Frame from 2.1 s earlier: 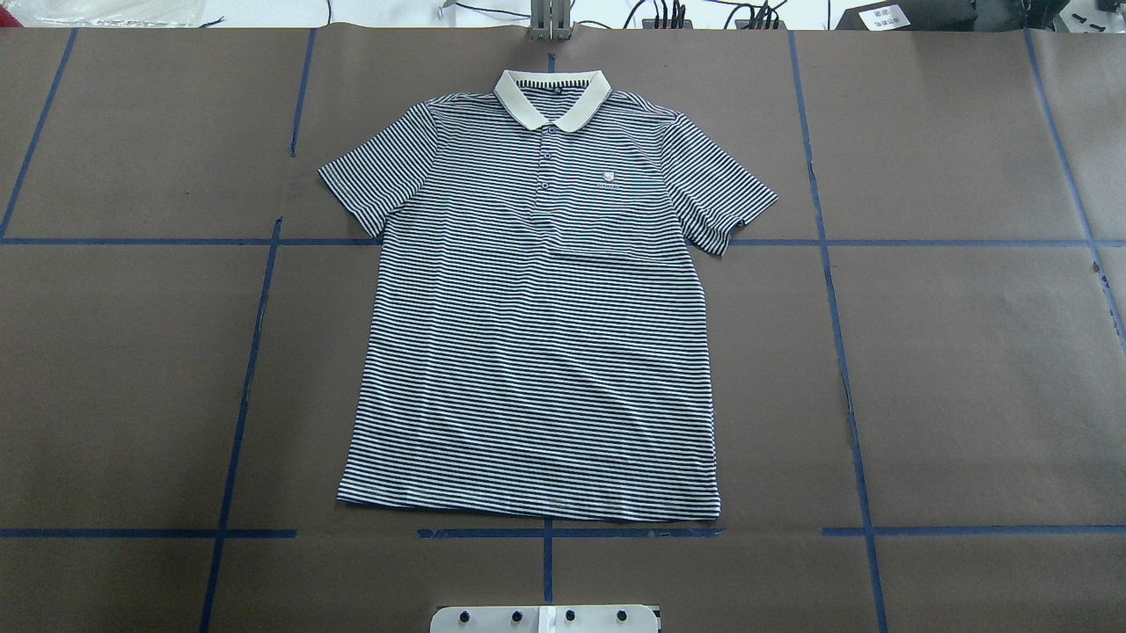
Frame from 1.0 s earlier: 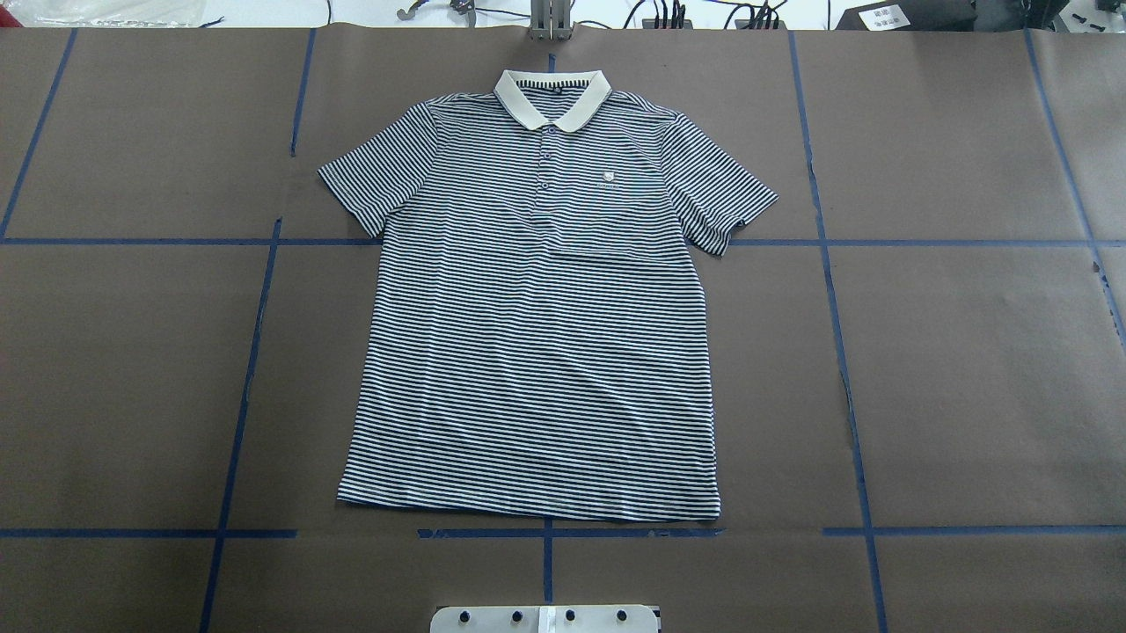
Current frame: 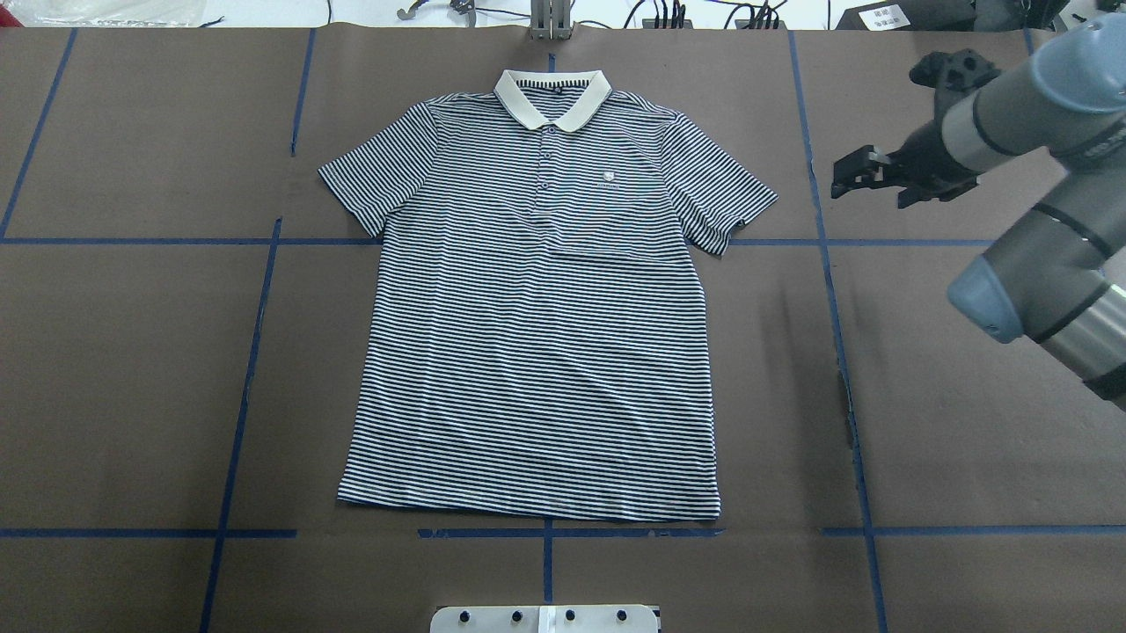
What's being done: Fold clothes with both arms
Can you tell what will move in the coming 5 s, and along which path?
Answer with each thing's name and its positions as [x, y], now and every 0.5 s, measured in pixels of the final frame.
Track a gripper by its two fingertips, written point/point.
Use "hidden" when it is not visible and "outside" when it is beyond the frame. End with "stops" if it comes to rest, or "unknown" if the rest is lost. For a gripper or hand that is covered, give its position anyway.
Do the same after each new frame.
robot's left gripper: outside outside outside outside outside outside outside outside outside outside [104, 159]/[164, 153]
robot's right gripper: [839, 195]/[900, 205] [762, 176]/[811, 194] [758, 184]/[796, 198] [750, 182]/[785, 194] [758, 189]/[773, 195] [744, 182]/[744, 182] [668, 173]/[668, 173] [634, 163]/[634, 163] [626, 147]/[631, 150] [597, 128]/[642, 152] [620, 135]/[676, 168]

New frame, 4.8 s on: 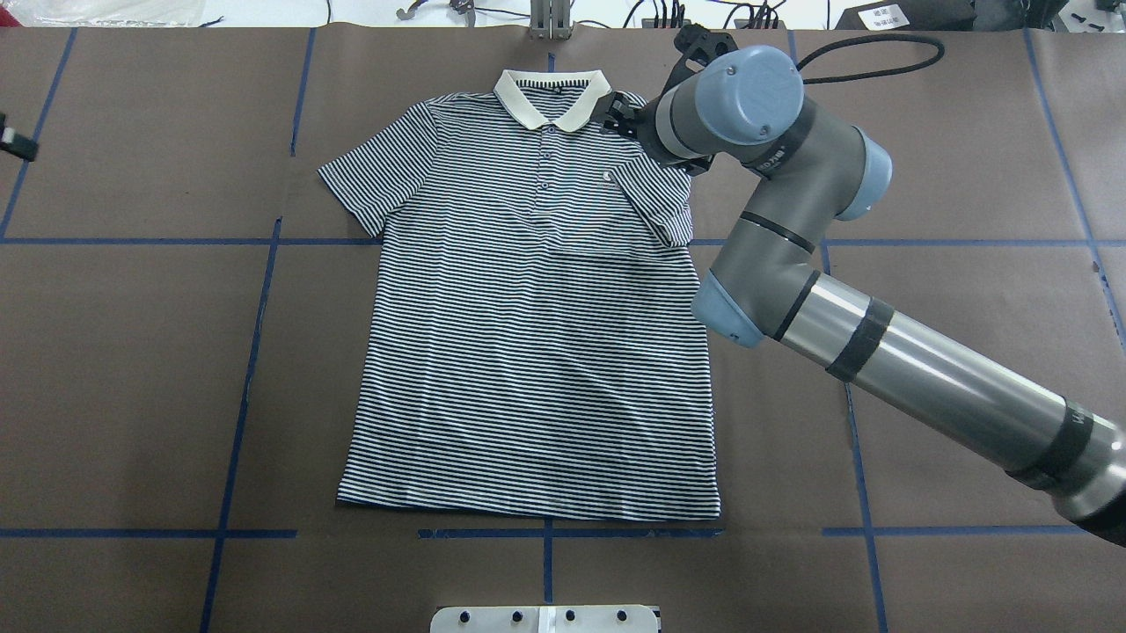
robot's left gripper: outside/[53, 159] [230, 167]/[290, 159] [289, 147]/[340, 138] [311, 163]/[354, 157] [326, 172]/[347, 169] [325, 174]/[337, 172] [313, 174]/[334, 171] [327, 170]/[332, 169] [358, 153]/[358, 153] [433, 164]/[433, 163] [449, 157]/[450, 157]
robot's right gripper: [610, 132]/[665, 163] [630, 134]/[687, 171] [671, 153]/[727, 195] [679, 160]/[735, 202] [675, 158]/[730, 203] [670, 154]/[724, 202] [667, 151]/[720, 200] [666, 149]/[718, 199] [672, 148]/[724, 200] [694, 151]/[744, 201] [698, 156]/[748, 204]

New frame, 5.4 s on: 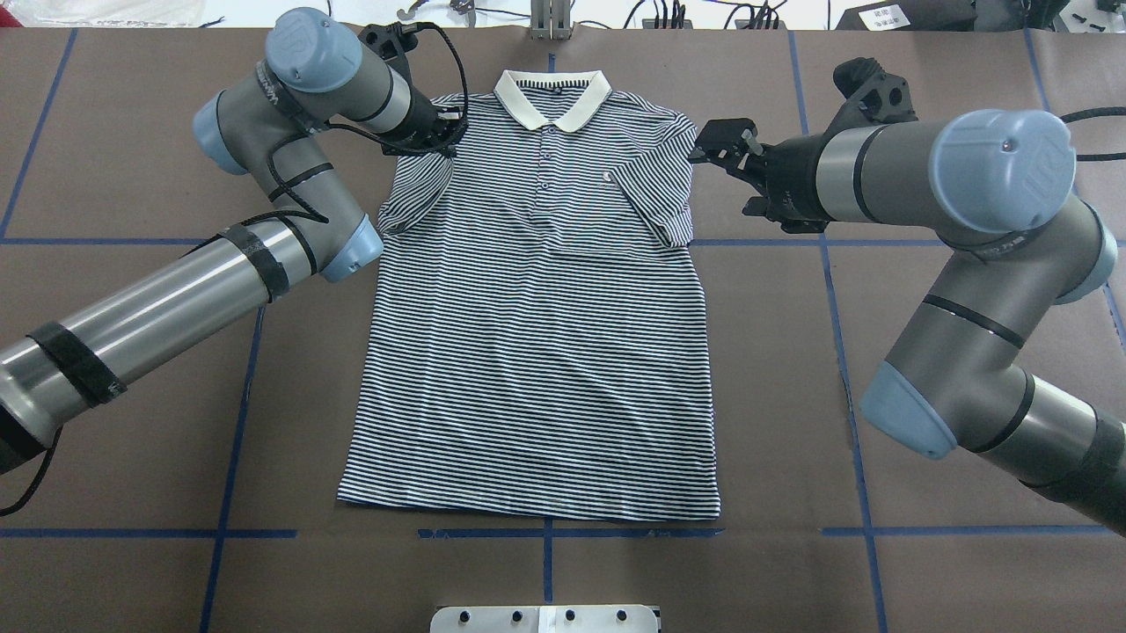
robot's left gripper: [454, 153]/[454, 153] [457, 147]/[459, 146] [441, 160]/[475, 148] [409, 211]/[449, 194] [367, 242]/[405, 220] [377, 257]/[416, 235] [385, 261]/[423, 240] [386, 261]/[425, 240] [386, 261]/[424, 240] [386, 260]/[425, 239] [341, 316]/[383, 296]
robot's right gripper: [697, 157]/[747, 205] [696, 157]/[746, 205] [684, 172]/[734, 218] [640, 301]/[695, 343] [641, 430]/[688, 464] [675, 464]/[717, 494] [696, 482]/[734, 508] [697, 499]/[732, 522] [705, 510]/[723, 522] [711, 518]/[712, 518] [707, 521]/[708, 521]

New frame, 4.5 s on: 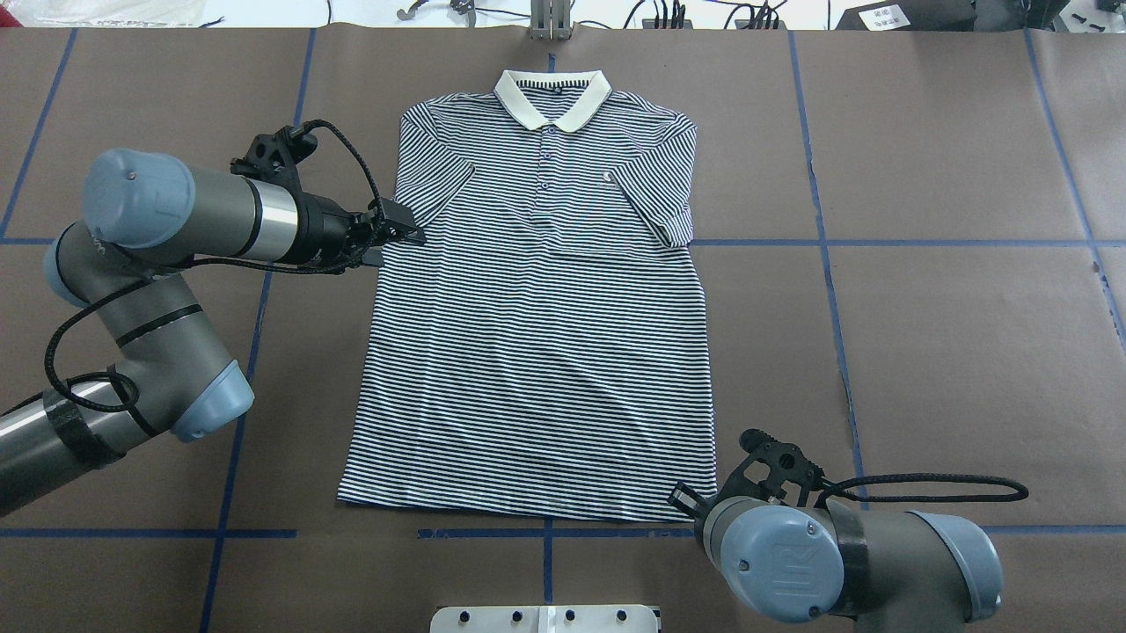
striped polo shirt: [537, 309] [537, 309] [537, 309] [537, 309] [537, 309] [537, 310] [540, 331] [543, 368] [539, 330] [537, 288] [535, 274]
robot's left gripper: [386, 259]/[425, 238] [335, 327]/[377, 307] [322, 451]/[367, 431] [326, 492]/[365, 476] [336, 505]/[361, 496] [352, 500]/[352, 499] [355, 524]/[356, 524] [355, 607]/[356, 606] [353, 470]/[354, 469] [373, 308]/[374, 308] [365, 219]/[366, 218]
robot's right gripper: [711, 518]/[712, 518] [707, 521]/[708, 521] [707, 521]/[708, 522] [706, 522]/[707, 523] [705, 522]/[706, 523] [706, 522]/[707, 523] [716, 533]/[717, 534] [747, 549]/[748, 550] [716, 418]/[717, 418] [703, 276]/[704, 276] [689, 201]/[690, 202]

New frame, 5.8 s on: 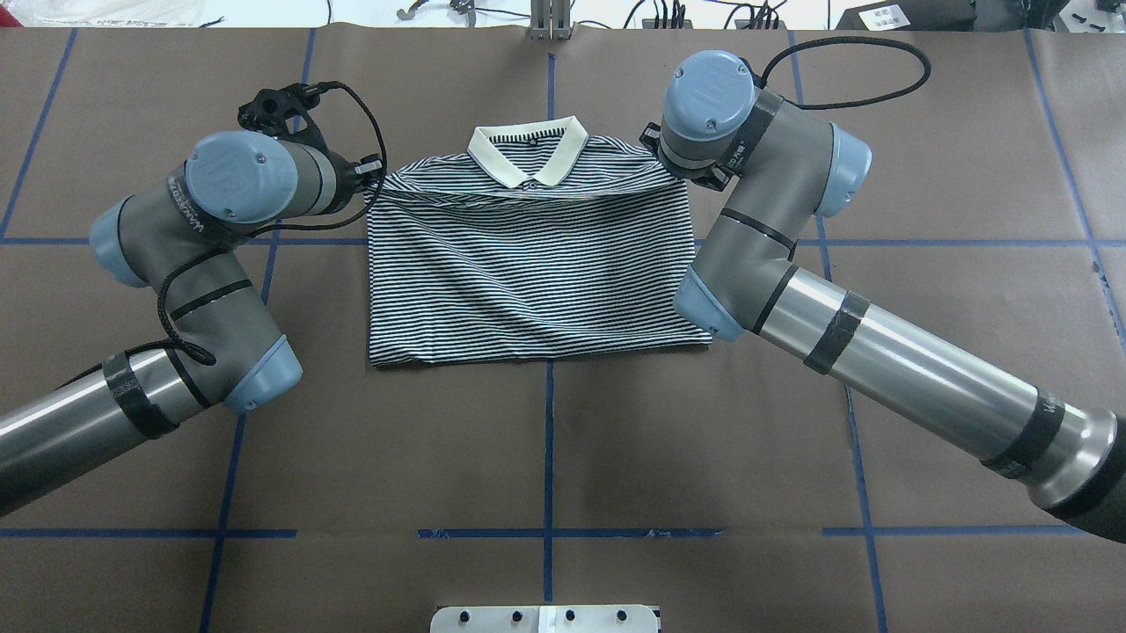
striped polo shirt: [531, 250] [531, 250] [531, 250] [531, 250] [531, 250] [531, 250] [531, 250] [531, 250] [562, 299] [596, 353] [613, 381]
robot's left gripper: [361, 187]/[362, 186] [358, 190]/[361, 189] [359, 190]/[371, 185] [365, 185]/[379, 179] [376, 195]/[390, 189] [379, 196]/[393, 190] [378, 196]/[391, 191] [377, 197]/[391, 191] [383, 195]/[396, 189] [409, 199]/[423, 193] [431, 246]/[448, 237]
robot's right gripper: [682, 174]/[683, 175] [676, 174]/[685, 179] [668, 173]/[685, 184] [689, 196]/[717, 220] [696, 263]/[725, 296] [687, 303]/[717, 339] [685, 315]/[715, 350] [694, 323]/[707, 339] [708, 345]/[708, 346] [737, 474]/[738, 475] [770, 579]/[785, 591]

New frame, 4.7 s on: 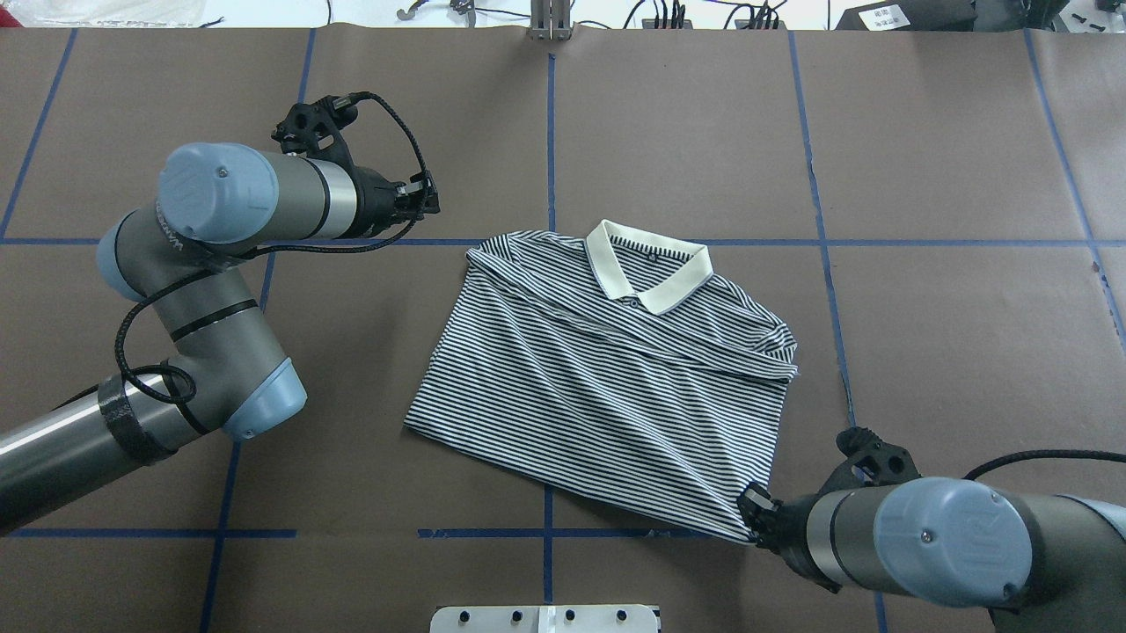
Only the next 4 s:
striped polo shirt: [609, 373] [616, 386] [622, 399] [628, 410] stops
robot's left gripper: [424, 213]/[438, 206] [409, 275]/[430, 264] [405, 396]/[437, 378] [415, 433]/[452, 414] [410, 440]/[444, 424] [417, 440]/[438, 430] [413, 454]/[438, 441] [413, 458]/[434, 447] [418, 456]/[419, 455]
robot's right gripper: [757, 534]/[758, 535] [760, 561]/[797, 593] [758, 434]/[813, 494] [763, 413]/[816, 472] [760, 412]/[814, 471] [760, 412]/[813, 471] [758, 413]/[811, 472] [755, 413]/[808, 471] [749, 411]/[802, 469]

